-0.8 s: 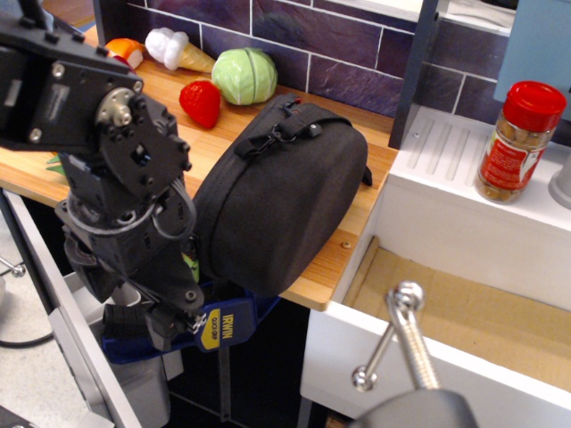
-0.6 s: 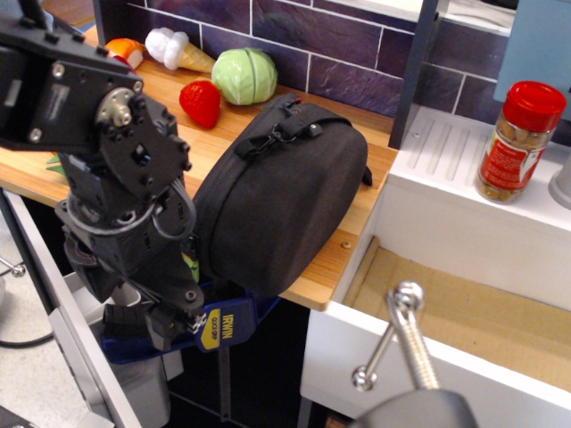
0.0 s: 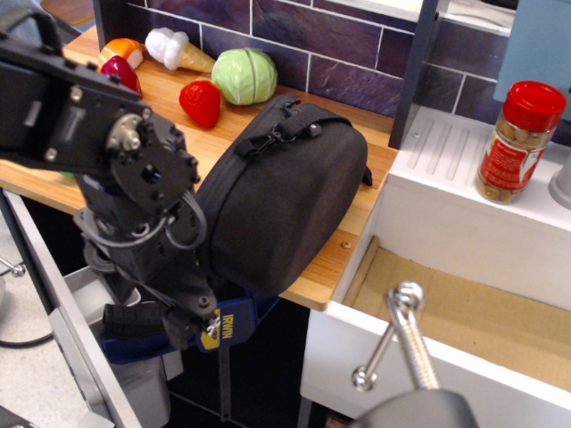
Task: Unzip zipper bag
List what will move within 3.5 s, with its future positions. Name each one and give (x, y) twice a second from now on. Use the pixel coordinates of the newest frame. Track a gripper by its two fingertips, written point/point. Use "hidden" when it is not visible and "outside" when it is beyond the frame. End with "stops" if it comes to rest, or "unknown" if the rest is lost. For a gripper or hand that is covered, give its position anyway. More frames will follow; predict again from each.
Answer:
green zipper pull tab: (189, 266) (189, 266) (190, 267) (191, 269) (178, 252) hidden (229, 139) (206, 182)
black robot gripper: (122, 301)/(181, 348) (145, 291)/(202, 330) (166, 285)/(213, 315) (182, 285)/(205, 300) (172, 259)/(189, 268) (208, 193)/(226, 202) (266, 109)/(287, 117) (342, 48)/(365, 49)

